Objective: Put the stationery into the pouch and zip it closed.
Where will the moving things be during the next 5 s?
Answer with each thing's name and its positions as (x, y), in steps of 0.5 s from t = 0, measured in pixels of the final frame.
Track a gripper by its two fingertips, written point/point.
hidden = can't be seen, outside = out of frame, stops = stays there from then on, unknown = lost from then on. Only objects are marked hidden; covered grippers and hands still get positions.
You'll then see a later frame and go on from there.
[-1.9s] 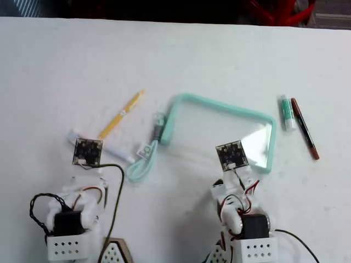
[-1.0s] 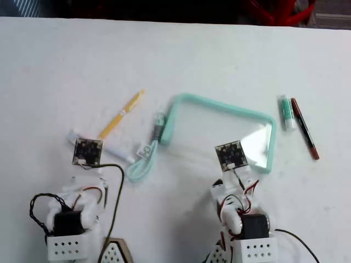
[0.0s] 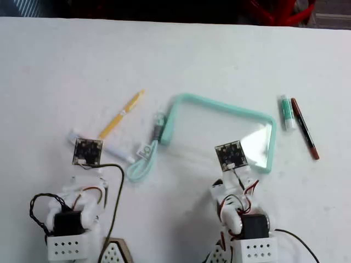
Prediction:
left gripper: (89, 176)/(93, 176) (89, 176)/(93, 176) (89, 176)/(93, 176) (89, 176)/(93, 176) (89, 176)/(93, 176) (89, 176)/(93, 176) (89, 171)/(93, 171) (89, 159)/(92, 159) (89, 147)/(92, 147) (80, 127)/(83, 127) (117, 110)/(121, 110)

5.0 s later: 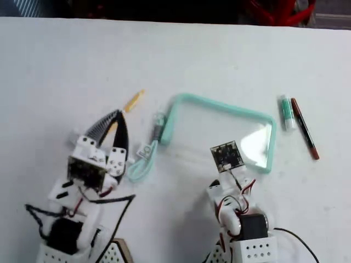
left gripper: (117, 110)/(121, 110) (115, 110)/(118, 111) (113, 113)/(116, 113) (113, 116)/(116, 116) (114, 117)/(117, 117) (116, 118)/(119, 118) stops
right gripper: (220, 182)/(224, 180) (223, 182)/(227, 180) (226, 181)/(230, 179) (229, 181)/(233, 179) (233, 180)/(236, 179) (237, 180)/(240, 179) stops

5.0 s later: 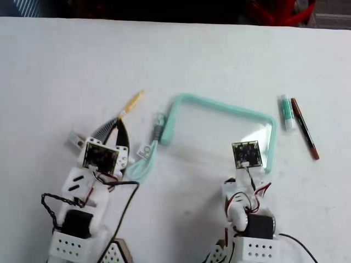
left gripper: (117, 118)/(120, 118) (117, 118)/(120, 118) (117, 118)/(120, 118) (116, 119)/(121, 119) (115, 119)/(123, 120) (91, 114)/(99, 113) (88, 111)/(96, 111) (89, 111)/(96, 110) (80, 109)/(88, 108) (64, 107)/(72, 105) (46, 105)/(54, 103)
right gripper: (236, 180)/(240, 179) (236, 180)/(240, 179) (236, 180)/(240, 179) (236, 180)/(240, 179) (236, 180)/(240, 179) (222, 157)/(228, 153) (194, 152)/(199, 146) (186, 144)/(192, 138) (160, 152)/(168, 143) (140, 165)/(148, 154) (137, 174)/(144, 163)

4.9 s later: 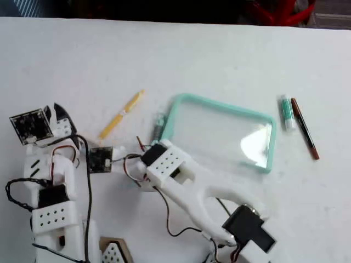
clear pouch with teal zipper: (218, 133) (218, 133) (218, 133) (218, 133) (218, 133) (216, 131) (207, 130) (206, 133) (205, 131) (200, 127) (192, 123)
left gripper: (47, 105)/(55, 102) (42, 106)/(49, 104) (42, 106)/(49, 104) (43, 106)/(51, 103) (60, 108)/(71, 105) (115, 115)/(139, 114) (141, 107)/(173, 113) (162, 117)/(196, 132) (188, 131)/(219, 158) (183, 123)/(214, 146) (164, 119)/(196, 138)
right gripper: (137, 174)/(145, 162) (137, 175)/(143, 164) (137, 173)/(141, 165) (139, 164)/(142, 160) (149, 122)/(155, 118) (163, 38)/(173, 37) (185, 1)/(197, 0) (216, 0)/(229, 0) (227, 0)/(240, 0) (220, 3)/(233, 0) (219, 8)/(233, 10)

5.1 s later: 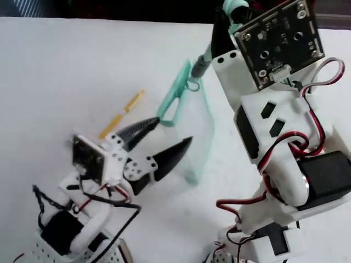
clear pouch with teal zipper: (190, 123) (189, 123) (199, 124) (195, 130) (192, 137) (191, 138) (191, 138) (191, 137) stops
left gripper: (160, 118)/(192, 136) (140, 105)/(175, 115) (159, 108)/(190, 119) (164, 116)/(193, 123) (169, 123)/(195, 127) (166, 133)/(188, 136) stops
right gripper: (219, 9)/(233, 12) (220, 10)/(233, 15) (228, 15)/(242, 20) (224, 21)/(236, 26) (219, 27)/(231, 31) (257, 4)/(270, 5) (281, 0)/(293, 0) (297, 0)/(307, 0) (305, 8)/(313, 7) (310, 9)/(318, 8) (289, 21)/(303, 19)

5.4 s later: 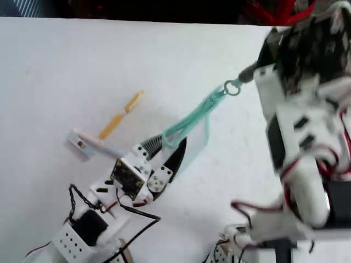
red and black pen: hidden (305, 129) (305, 129) hidden (305, 129) (305, 129) (304, 129) (302, 129) (301, 129) (309, 124) (321, 117)
green and white glue stick: hidden hidden (287, 113) hidden (287, 113) (287, 113) (287, 113) (283, 112) (280, 112) stops
left gripper: (166, 134)/(186, 137) (166, 134)/(186, 137) (165, 134)/(186, 137) (162, 132)/(183, 134) (161, 131)/(185, 135) (162, 133)/(190, 142) (163, 134)/(193, 146) (161, 133)/(190, 144) (159, 131)/(188, 141) stops
right gripper: (273, 30)/(291, 27) (250, 112)/(264, 82) (263, 137)/(286, 107) (307, 118)/(349, 104) (307, 108)/(339, 99) (301, 113)/(325, 107) (294, 120)/(312, 116) (291, 123)/(305, 119) (292, 124)/(302, 120) (303, 117)/(309, 115) (315, 111)/(321, 108)

